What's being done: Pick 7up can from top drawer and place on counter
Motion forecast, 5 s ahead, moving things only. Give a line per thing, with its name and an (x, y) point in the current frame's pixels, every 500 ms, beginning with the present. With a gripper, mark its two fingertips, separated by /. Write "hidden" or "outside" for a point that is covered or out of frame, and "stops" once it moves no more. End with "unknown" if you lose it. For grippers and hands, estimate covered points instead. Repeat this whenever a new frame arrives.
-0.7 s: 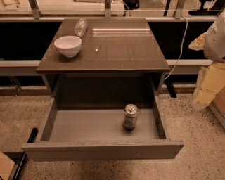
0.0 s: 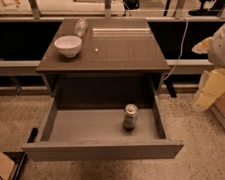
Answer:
silver 7up can: (130, 117) (130, 117) (130, 117) (130, 117) (130, 117) (130, 117) (130, 117) (130, 117) (130, 115) (131, 113) (132, 110)
robot gripper with yellow fingers: (197, 108)/(193, 50) (190, 117)/(191, 64) (181, 120)/(185, 71) (170, 121)/(176, 75) (159, 122)/(168, 79) (145, 121)/(153, 82) (135, 123)/(143, 86) (131, 124)/(138, 89) (128, 122)/(133, 97) (127, 118)/(129, 102) (128, 113)/(131, 98)

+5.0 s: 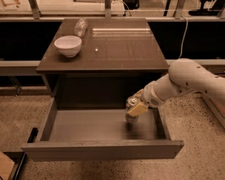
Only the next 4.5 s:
silver 7up can: (132, 110) (141, 90) (149, 71) (147, 46) (140, 19) (132, 27) (128, 36) (127, 42) (126, 43) (124, 43)
robot gripper with yellow fingers: (128, 113)/(131, 98) (137, 94)/(139, 77) (147, 75)/(148, 56) (143, 49)/(145, 31) (134, 23)/(136, 6) (127, 29)/(129, 15) (122, 37)/(125, 24) (120, 43)/(123, 31) (119, 45)/(124, 28) (119, 46)/(125, 26)

